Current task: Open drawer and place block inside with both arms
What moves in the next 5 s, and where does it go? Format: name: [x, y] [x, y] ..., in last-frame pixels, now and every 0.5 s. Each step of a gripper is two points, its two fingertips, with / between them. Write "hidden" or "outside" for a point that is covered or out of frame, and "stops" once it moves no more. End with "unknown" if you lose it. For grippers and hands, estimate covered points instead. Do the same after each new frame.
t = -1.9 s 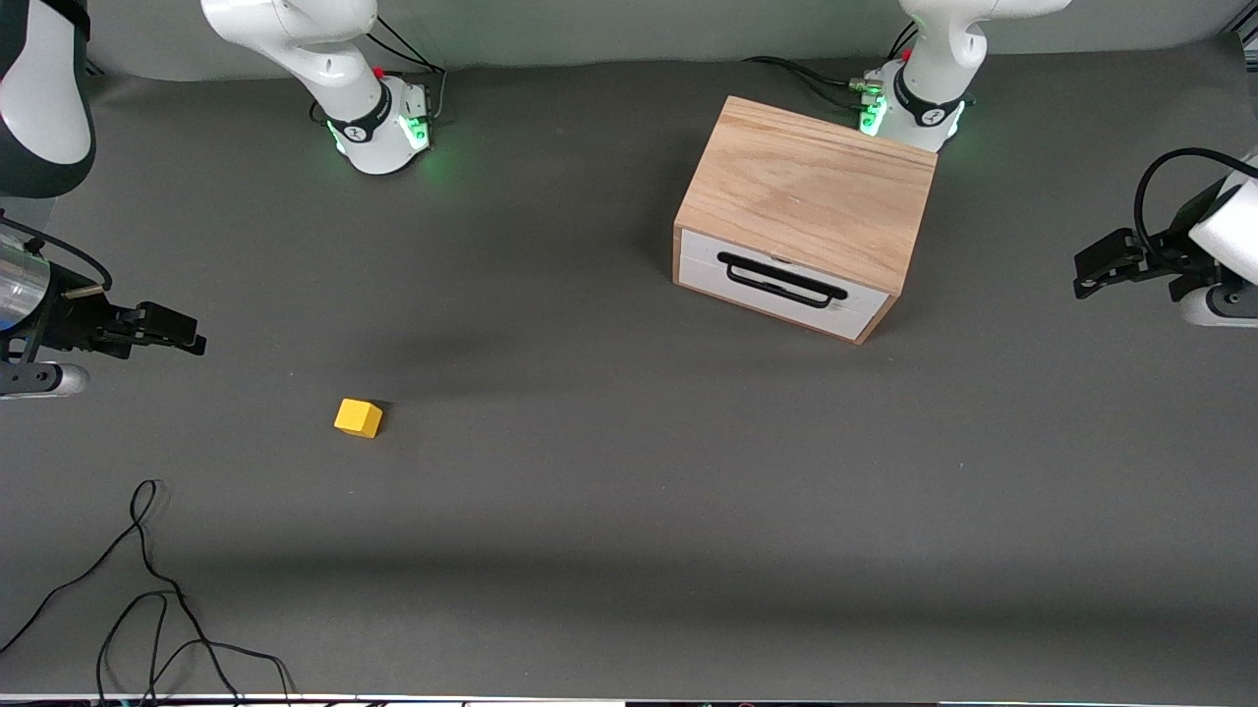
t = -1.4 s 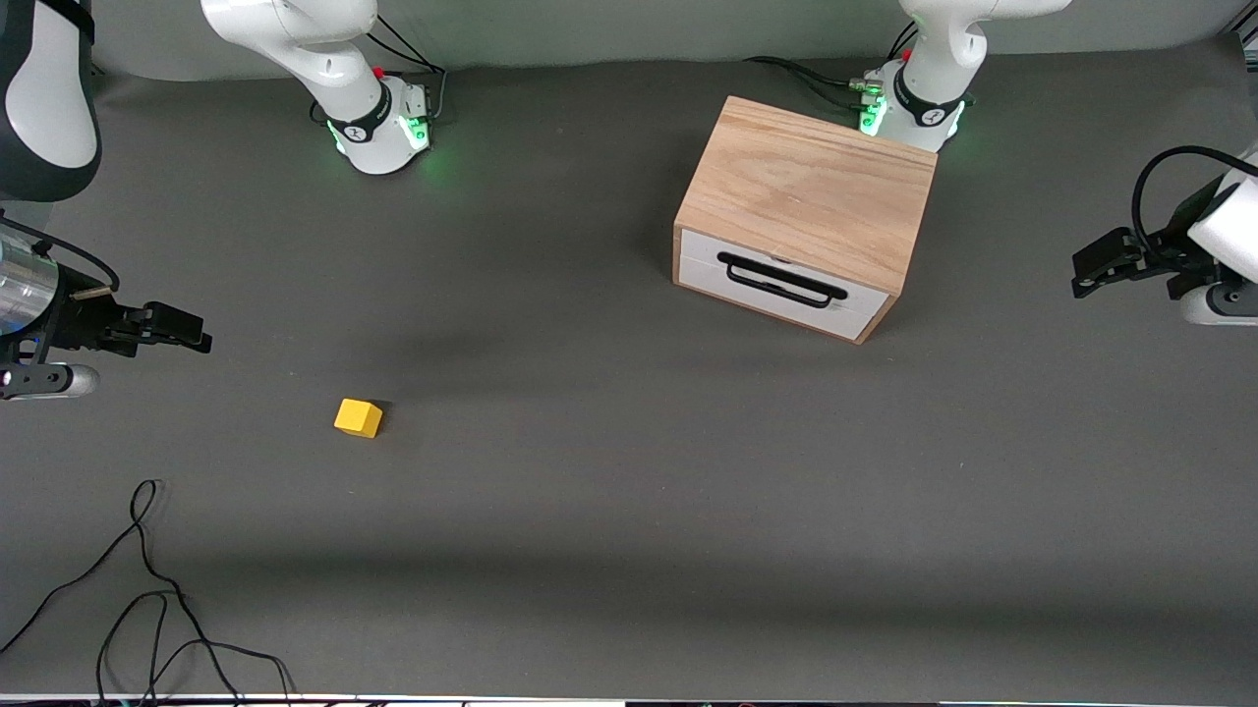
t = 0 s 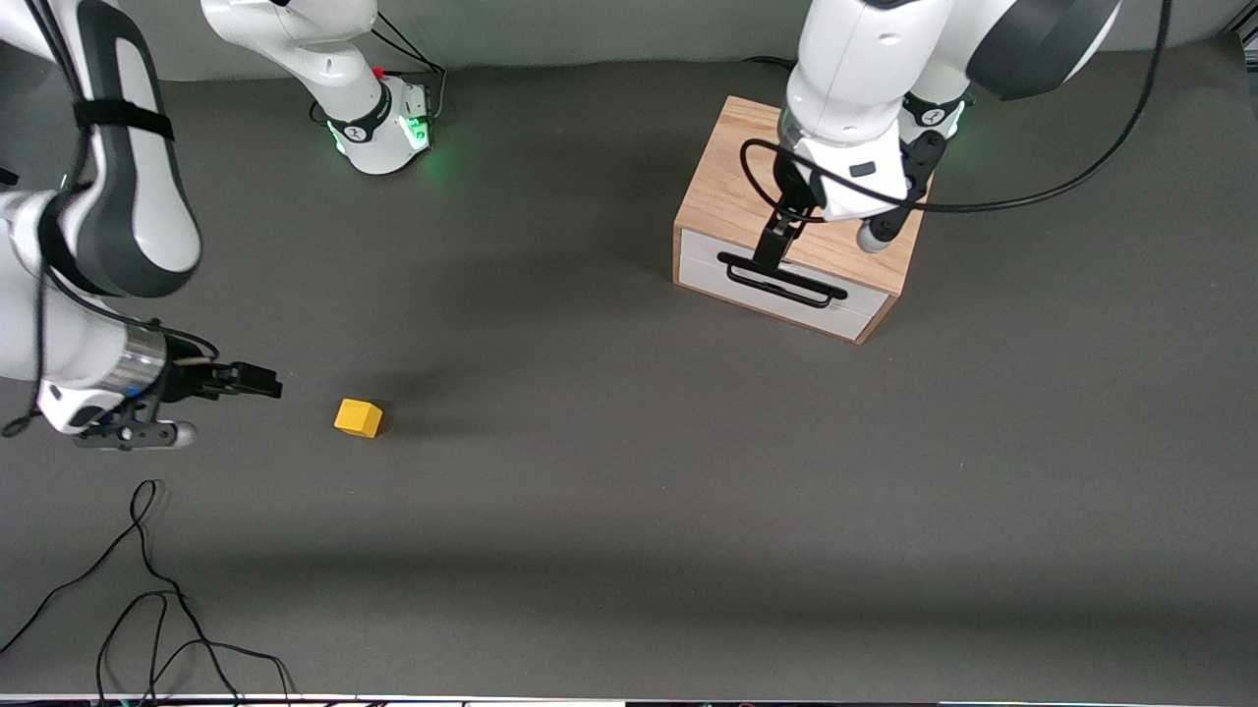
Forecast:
robot's left gripper: [770, 262]/[806, 203] [776, 288]/[810, 228] [770, 332]/[802, 277] [760, 331]/[791, 280] [760, 335]/[788, 285] [755, 340]/[783, 291] [759, 339]/[784, 289] [760, 338]/[784, 287] [757, 339]/[780, 288] [756, 345]/[780, 294] [751, 364]/[774, 313]
robot's right gripper: [220, 392]/[277, 390] [246, 404]/[301, 403] [263, 414]/[316, 413] [319, 420]/[369, 418] [312, 418]/[361, 420] [325, 422]/[372, 426] stops

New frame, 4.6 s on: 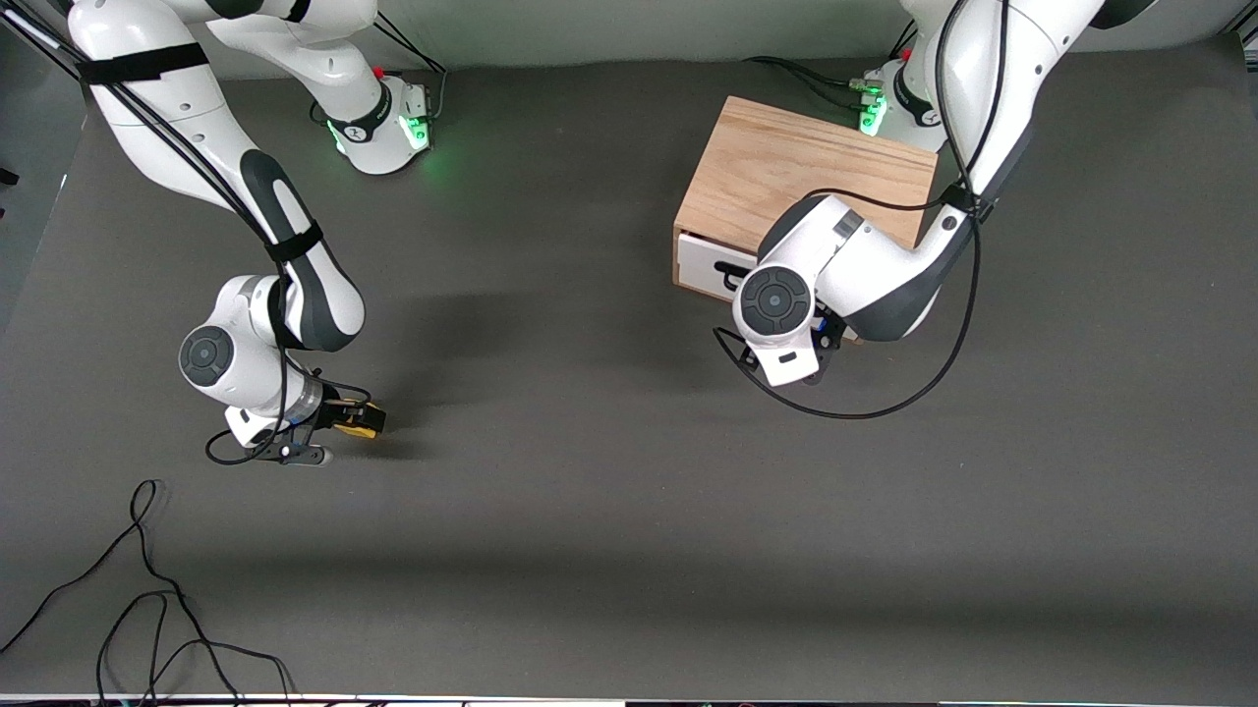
white-fronted wooden drawer: [792, 249] [786, 265] [782, 280] [778, 289] [774, 298] [771, 305] [766, 314] stops
robot's left gripper: [756, 349]/[779, 299] [749, 369]/[772, 318] [743, 388]/[767, 336] [737, 401]/[761, 350] [728, 413]/[752, 363] [728, 421]/[752, 371] [723, 433]/[748, 383] [732, 439]/[756, 385] [831, 380]/[875, 324] [1033, 298]/[1104, 260] [1104, 256]/[1185, 236]

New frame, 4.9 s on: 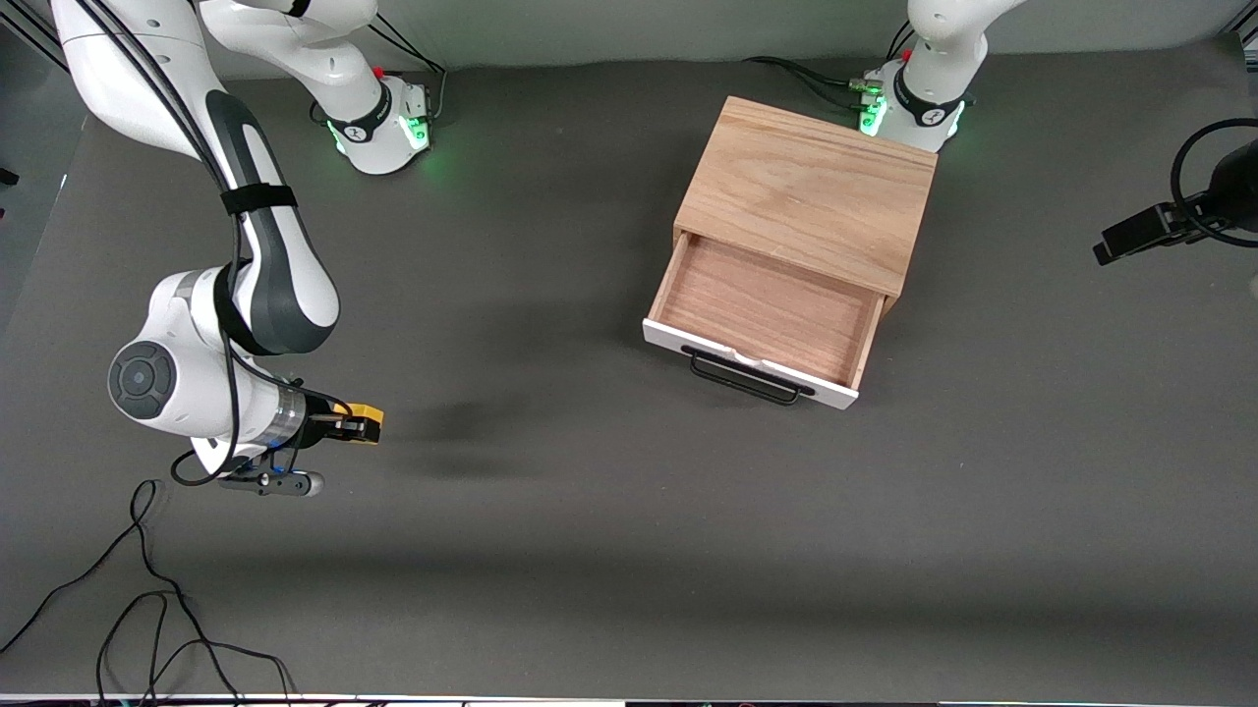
yellow block: [360, 422] [360, 422] [362, 423] [379, 422] [501, 401] [663, 338] hidden hidden hidden [735, 322] [735, 322]
robot's left gripper: [1100, 256]/[1181, 235] [1117, 269]/[1203, 257] [1115, 265]/[1204, 260] [1112, 268]/[1203, 268] [1097, 266]/[1188, 268] [1099, 265]/[1191, 266] [1097, 264]/[1188, 265] [1089, 265]/[1179, 266] stops
robot's right gripper: [344, 432]/[375, 435] [343, 433]/[374, 436] [343, 433]/[374, 436] [355, 434]/[386, 439] [478, 413]/[510, 424] [646, 340]/[681, 351] [723, 298]/[757, 305] [720, 306]/[752, 314] [713, 307]/[758, 320] [676, 314]/[737, 333] [351, 398]/[408, 423]

